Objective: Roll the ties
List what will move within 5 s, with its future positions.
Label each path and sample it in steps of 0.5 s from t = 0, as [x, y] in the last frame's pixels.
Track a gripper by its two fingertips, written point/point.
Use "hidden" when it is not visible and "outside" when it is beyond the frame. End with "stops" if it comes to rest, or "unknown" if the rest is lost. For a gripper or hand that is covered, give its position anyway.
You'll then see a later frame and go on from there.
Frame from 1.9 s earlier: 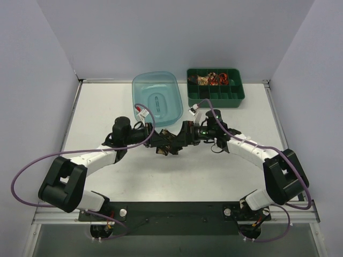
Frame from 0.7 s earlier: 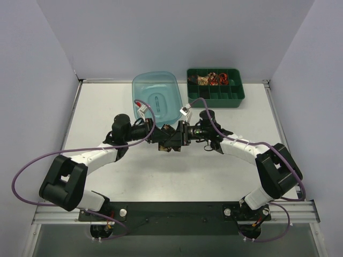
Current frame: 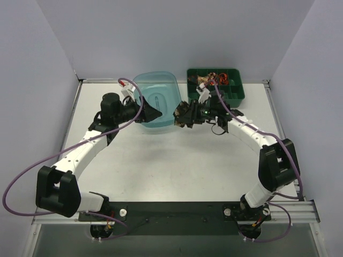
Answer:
dark floral rolled tie: [183, 114] [203, 89] [206, 91] [205, 91] [205, 92] [206, 94] [206, 97] [206, 102] [206, 105] stops
green compartment tray with ties: [215, 88] [215, 88] [215, 88] [215, 88] [215, 88] [215, 89] [215, 93] [215, 97] [215, 100] stops
left gripper: [162, 115]/[160, 112] [162, 123]/[159, 120] [161, 125]/[159, 122] [161, 126]/[159, 123] [161, 126]/[159, 123] [161, 126]/[159, 123] [162, 127]/[159, 124] [162, 127]/[160, 124] [163, 128]/[160, 125] [163, 128]/[161, 125] [164, 123]/[161, 120]
right gripper: [178, 120]/[182, 109] [199, 92]/[205, 89] [205, 95]/[209, 92] [203, 94]/[207, 92] [203, 95]/[207, 92] [203, 97]/[208, 95] [202, 101]/[208, 99] [202, 105]/[208, 103] [201, 108]/[208, 107] [202, 108]/[209, 107] [201, 110]/[212, 109]

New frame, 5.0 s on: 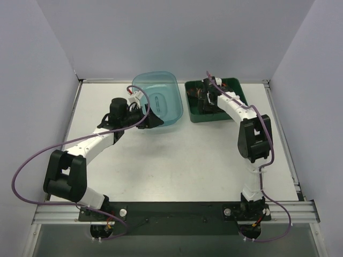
left gripper: [164, 123]/[161, 120] [165, 122]/[162, 119] [165, 123]/[162, 120] [165, 124]/[162, 121] [165, 125]/[162, 122] [165, 127]/[162, 124] [165, 128]/[162, 125] [165, 129]/[162, 126] [170, 125]/[167, 121] [171, 124]/[168, 120] [179, 119]/[177, 116]
right gripper: [201, 110]/[212, 109] [201, 111]/[214, 109] [202, 97]/[214, 97] [202, 97]/[213, 98] [205, 103]/[212, 103] [206, 109]/[211, 108] stops

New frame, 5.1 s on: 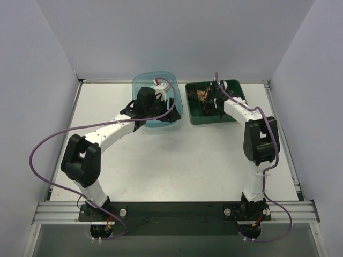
dark floral rolled tie: [208, 107] [209, 116] [210, 122] stops
green compartment tray with ties: [216, 102] [215, 109] [215, 114] stops
left gripper: [181, 118]/[178, 115] [185, 119]/[183, 115] [186, 120]/[185, 116] [186, 121]/[185, 118] [185, 124]/[184, 120] [185, 129]/[184, 126] [191, 135]/[192, 130] [193, 136]/[194, 132] [191, 135]/[192, 131] [191, 129]/[192, 125] [193, 123]/[193, 118]
right gripper: [206, 110]/[210, 109] [203, 120]/[211, 119] [202, 124]/[213, 123] [203, 124]/[214, 123] [203, 113]/[208, 111] [201, 111]/[204, 108] [202, 120]/[205, 117] [202, 124]/[204, 120] [200, 124]/[203, 120] [198, 123]/[201, 119] [199, 118]/[202, 115]

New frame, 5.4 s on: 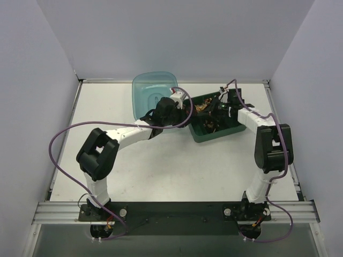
left gripper: [195, 118]/[194, 113] [194, 120]/[194, 116] [193, 124]/[193, 119] [192, 127]/[192, 122] [191, 128]/[191, 123] [191, 128]/[191, 123] [190, 128]/[190, 123] [189, 130]/[189, 125] [188, 131]/[188, 126] [166, 123]/[174, 117] [151, 117]/[164, 111]
right gripper: [199, 115]/[202, 111] [200, 119]/[203, 116] [201, 128]/[204, 125] [201, 128]/[204, 124] [201, 126]/[204, 123] [200, 122]/[203, 119] [199, 118]/[202, 115] [200, 118]/[203, 115] [202, 118]/[204, 115] [207, 118]/[216, 120] [208, 130]/[221, 133]

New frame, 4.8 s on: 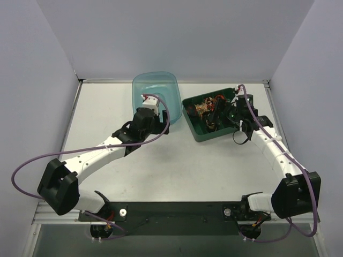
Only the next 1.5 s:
dark floral rolled tie: [211, 122] [210, 120] [208, 116] [206, 109]
green compartment tray with ties: [217, 115] [217, 114] [217, 109] [216, 104]
left gripper: [152, 117]/[166, 111] [147, 116]/[163, 112] [136, 113]/[162, 113] [130, 113]/[157, 114]
right gripper: [211, 119]/[223, 123] [204, 143]/[217, 143] [196, 139]/[209, 139] [195, 133]/[208, 133]

